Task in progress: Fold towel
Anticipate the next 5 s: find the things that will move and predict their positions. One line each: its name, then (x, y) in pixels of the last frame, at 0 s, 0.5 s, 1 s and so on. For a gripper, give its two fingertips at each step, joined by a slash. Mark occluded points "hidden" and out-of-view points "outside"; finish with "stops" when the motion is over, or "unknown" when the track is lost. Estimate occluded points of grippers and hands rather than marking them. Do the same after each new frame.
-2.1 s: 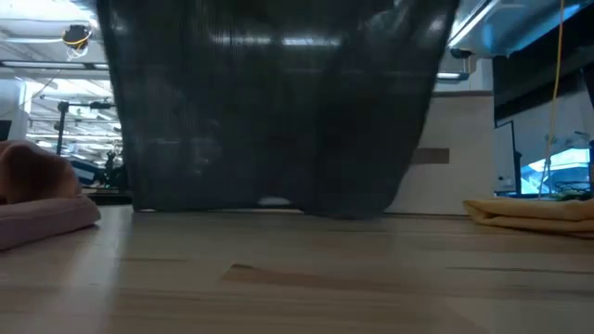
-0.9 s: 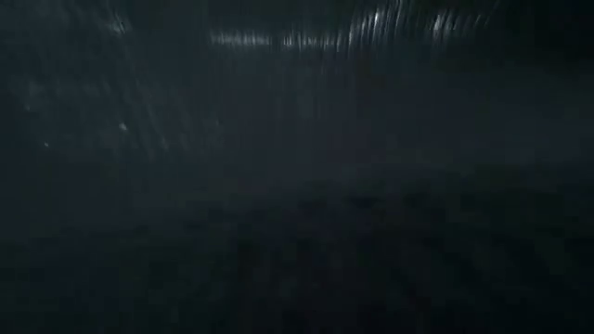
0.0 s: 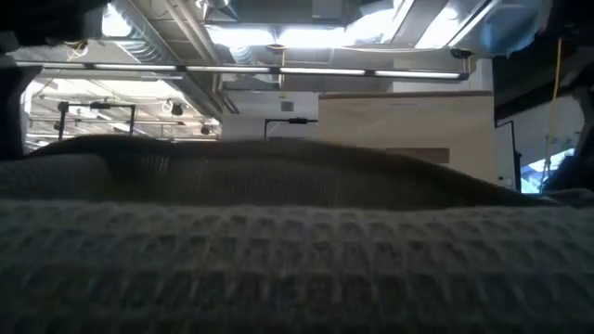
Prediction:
gray waffle towel: (292, 232) (288, 245) (289, 245) (293, 243) (295, 243) (295, 243) (295, 243) (295, 239) (295, 239) (295, 240) (294, 244)
left gripper: (17, 163)/(22, 161) (165, 28)/(171, 25) (238, 139)/(248, 132) (257, 195)/(264, 190) (271, 190)/(275, 186) (268, 191)/(273, 187) (265, 191)/(270, 187) (265, 191)/(272, 187) (261, 193)/(268, 188) (239, 164)/(245, 158) (198, 164)/(205, 158)
right gripper: (544, 195)/(551, 197) (459, 143)/(468, 147) (408, 197)/(415, 201) (355, 179)/(360, 183) (355, 176)/(361, 181) (373, 181)/(381, 185) (374, 201)/(385, 206) (390, 164)/(398, 168) (414, 164)/(422, 168) (415, 163)/(425, 167) (418, 176)/(433, 182)

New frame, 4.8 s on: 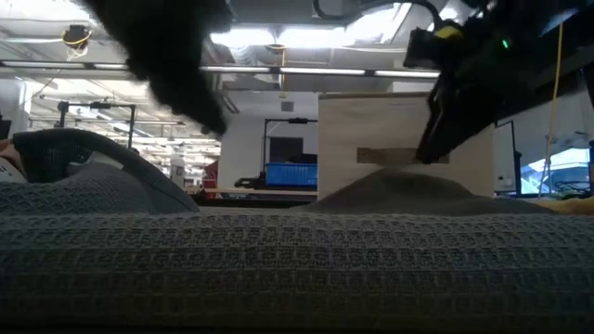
gray waffle towel: (295, 241) (292, 250) (290, 252) (290, 252) (290, 252) (290, 252) (290, 252) (290, 252) (290, 252) (290, 244) (291, 222)
left gripper: (220, 136)/(226, 130) (153, 219)/(165, 214) (141, 111)/(150, 107) (82, 136)/(93, 129) (24, 162)/(37, 151) (0, 171)/(10, 160) (0, 167)/(4, 160) (1, 165)/(2, 161) (3, 165)/(6, 161) (28, 156)/(33, 152) (85, 133)/(91, 129)
right gripper: (416, 159)/(426, 164) (421, 210)/(445, 216) (450, 136)/(459, 140) outside outside outside outside outside outside outside outside

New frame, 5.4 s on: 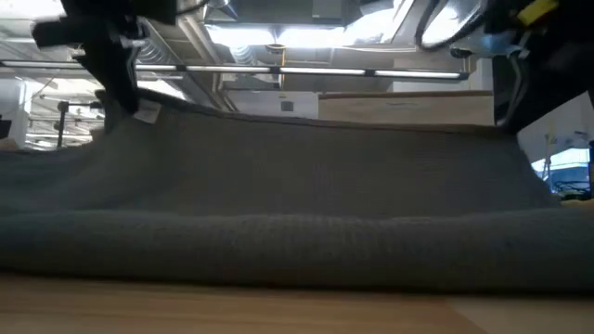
gray waffle towel: (292, 204) (294, 207) (295, 212) (295, 216) (293, 221) (292, 225) (292, 228) (292, 230) (292, 236) (292, 241) (292, 241)
left gripper: (131, 114)/(137, 110) (143, 146)/(149, 143) (154, 165)/(160, 162) (154, 172)/(162, 168) (147, 177)/(159, 172) (141, 183)/(155, 176) (127, 201)/(137, 196) (118, 210)/(127, 207) (135, 185)/(143, 182) (148, 165)/(157, 162) (147, 167)/(156, 163)
right gripper: (501, 132)/(509, 135) (487, 134)/(493, 137) (479, 153)/(485, 157) (473, 165)/(480, 168) (467, 164)/(473, 168) (460, 163)/(466, 167) (454, 193)/(467, 197) (451, 215)/(470, 220) (462, 212)/(474, 216) (469, 210)/(477, 214) (462, 214)/(474, 218)

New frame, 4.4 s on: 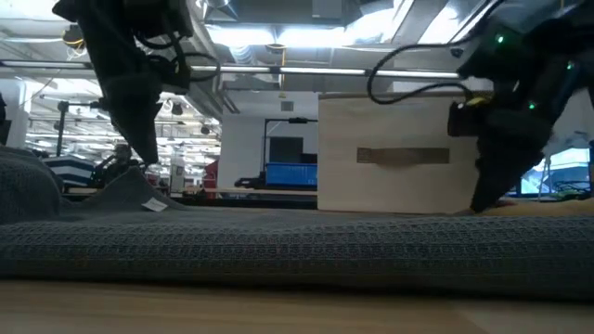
gray waffle towel: (292, 241) (292, 241) (292, 241) (292, 240) (291, 236) (287, 226) (284, 217) (285, 219) (288, 224) stops
left gripper: (148, 165)/(157, 162) (147, 166)/(156, 163) (143, 171)/(153, 167) (133, 179)/(145, 177) (130, 181)/(142, 179) (139, 172)/(148, 170) (147, 162)/(153, 161) (146, 167)/(154, 164) (143, 175)/(154, 171) (151, 167)/(159, 164) (122, 150)/(129, 148)
right gripper: (471, 209)/(477, 213) (464, 213)/(475, 217) (459, 216)/(472, 219) (457, 216)/(467, 218) (455, 211)/(463, 214) (452, 200)/(459, 203) (448, 189)/(455, 192) (444, 187)/(450, 191) (440, 187)/(445, 192) (419, 167)/(425, 172) (439, 189)/(452, 194)

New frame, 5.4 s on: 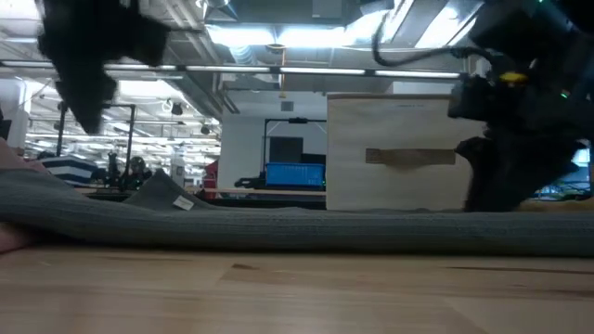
gray waffle towel: (288, 224) (288, 224) (303, 224) (319, 224) (324, 224) (322, 224) (315, 224) (305, 224) (304, 225) (297, 234) (292, 245)
pink towel: (19, 195) (19, 195) (51, 189) (84, 183) (107, 183) (116, 186) (122, 187) (132, 185) stops
left gripper: (90, 135)/(98, 133) outside outside (170, 175)/(177, 172) (147, 160)/(155, 156) (113, 161)/(126, 158) (112, 181)/(127, 178) (155, 157)/(165, 154) (114, 182)/(125, 179) (28, 215)/(34, 210) (23, 189)/(26, 183)
right gripper: (463, 215)/(483, 220) (429, 190)/(439, 196) (452, 201)/(468, 205) (474, 211)/(497, 215) (484, 215)/(509, 219) (480, 215)/(504, 219) (474, 215)/(495, 219) (472, 215)/(492, 219) (469, 214)/(487, 218) (501, 219)/(521, 223) (488, 197)/(515, 199)

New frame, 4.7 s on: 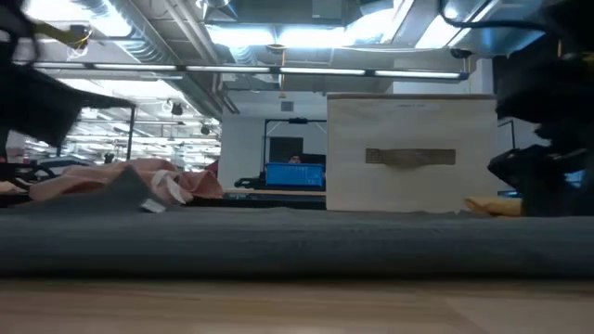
gray waffle towel: (292, 238) (292, 250) (292, 257) stops
pink towel: (128, 185) (128, 185) (128, 185) (128, 185) (128, 185) (131, 185) (147, 183) (155, 183) stops
left gripper: (0, 218)/(0, 212) (38, 170)/(44, 163) (76, 146)/(86, 140) (114, 158)/(126, 152) (152, 170)/(167, 165) (138, 197)/(149, 192) (187, 161)/(194, 157) (143, 155)/(150, 152) (146, 173)/(153, 170) (181, 179)/(187, 176) (164, 158)/(171, 154)
right gripper: (523, 223)/(546, 226) (465, 180)/(494, 181) (430, 167)/(462, 167) (432, 196)/(460, 198) (433, 225)/(459, 229) (428, 225)/(450, 229) (428, 216)/(453, 222) (424, 188)/(441, 195) (399, 181)/(410, 186) stops

